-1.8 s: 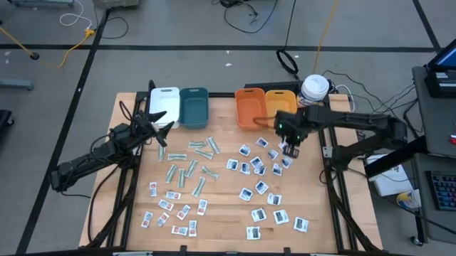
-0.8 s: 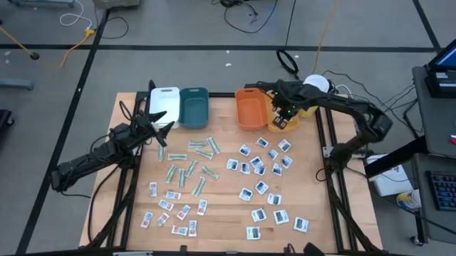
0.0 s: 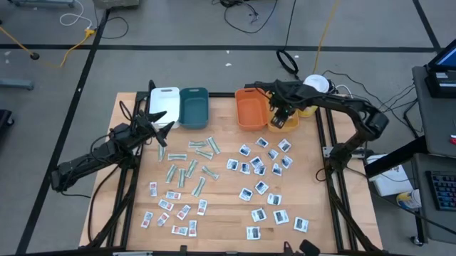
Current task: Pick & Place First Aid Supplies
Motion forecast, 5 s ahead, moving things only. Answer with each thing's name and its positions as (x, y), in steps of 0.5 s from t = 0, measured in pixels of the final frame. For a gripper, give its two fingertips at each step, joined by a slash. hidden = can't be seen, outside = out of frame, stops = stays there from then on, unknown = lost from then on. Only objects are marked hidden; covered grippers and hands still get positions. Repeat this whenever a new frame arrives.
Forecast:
blue and white square packet: (301, 225) (301, 225) (301, 225) (301, 225) (301, 225) (301, 225) hidden hidden hidden hidden (276, 149)
robot's right gripper: (280, 114)/(283, 109) (287, 117)/(290, 111) (290, 132)/(294, 125) (291, 165)/(295, 158) (302, 196)/(305, 188) (302, 220)/(305, 211) (297, 225)/(300, 217) (297, 223)/(297, 221) (293, 213)/(293, 213) (295, 188)/(295, 188) (286, 163)/(286, 163)

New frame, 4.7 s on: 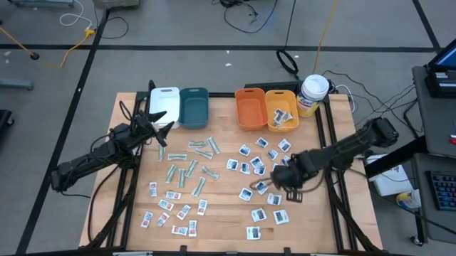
blue and white square packet: hidden (276, 149) (281, 122) (278, 113) hidden hidden (280, 119) stops
robot's right gripper: (292, 180)/(292, 180) (285, 151)/(285, 151) (289, 125)/(289, 125) (283, 113)/(283, 113) (279, 113)/(279, 112) (278, 114)/(283, 108) (279, 126)/(282, 119) (270, 156)/(272, 149) (274, 192)/(273, 184) (280, 211)/(278, 202) (281, 222)/(279, 213)

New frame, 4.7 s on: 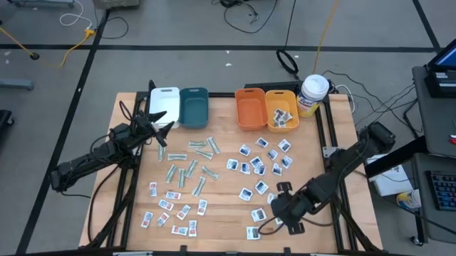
blue and white square packet: (281, 217) hidden hidden hidden hidden hidden hidden (269, 140) (279, 111) (279, 114) hidden
robot's right gripper: (280, 218)/(278, 209) (281, 222)/(279, 214) (278, 223)/(275, 215) (277, 221)/(277, 221) (277, 216)/(277, 216) (279, 199)/(279, 199) (272, 176)/(272, 176) (271, 134)/(271, 134) (286, 110)/(286, 110) (283, 110)/(283, 110) (280, 114)/(280, 113)

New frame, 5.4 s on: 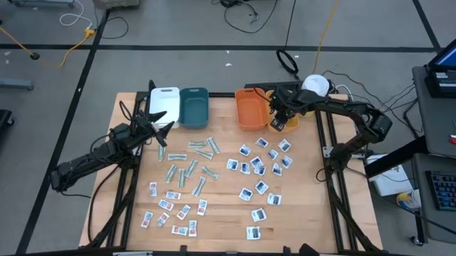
blue and white square packet: (274, 199) (274, 199) (274, 199) (274, 199) hidden hidden hidden hidden hidden hidden (274, 156)
robot's right gripper: (279, 115)/(282, 111) (277, 116)/(280, 111) (269, 138)/(271, 133) (270, 171)/(271, 165) (276, 191)/(276, 185) (276, 197)/(276, 188) (273, 203)/(273, 194) (273, 205)/(272, 197) (273, 199)/(273, 198) (275, 181)/(275, 181) (275, 162)/(275, 162)

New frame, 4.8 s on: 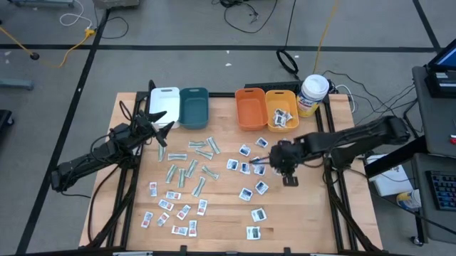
blue and white square packet: hidden (274, 156) hidden hidden hidden hidden hidden (280, 119) stops
robot's right gripper: (276, 169)/(276, 168) (276, 141)/(276, 140) (278, 113)/(278, 113) (276, 116)/(276, 116) (280, 116)/(281, 115) (278, 115)/(282, 110) (276, 118)/(280, 113) (270, 134)/(273, 128) (262, 171)/(262, 163) (264, 200)/(263, 192) (261, 213)/(260, 206)

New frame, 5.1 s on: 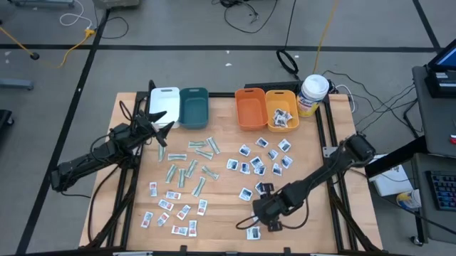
blue and white square packet: (259, 215) (259, 215) hidden hidden hidden (251, 132) hidden hidden hidden hidden hidden
robot's right gripper: (262, 215)/(260, 207) (262, 214)/(261, 209) (261, 212)/(261, 212) (252, 197)/(252, 197) (246, 168)/(246, 168) (259, 123)/(259, 123) (278, 101)/(278, 101) (287, 107)/(287, 107) (287, 111)/(289, 109) (286, 110)/(290, 103) (277, 119)/(281, 113)

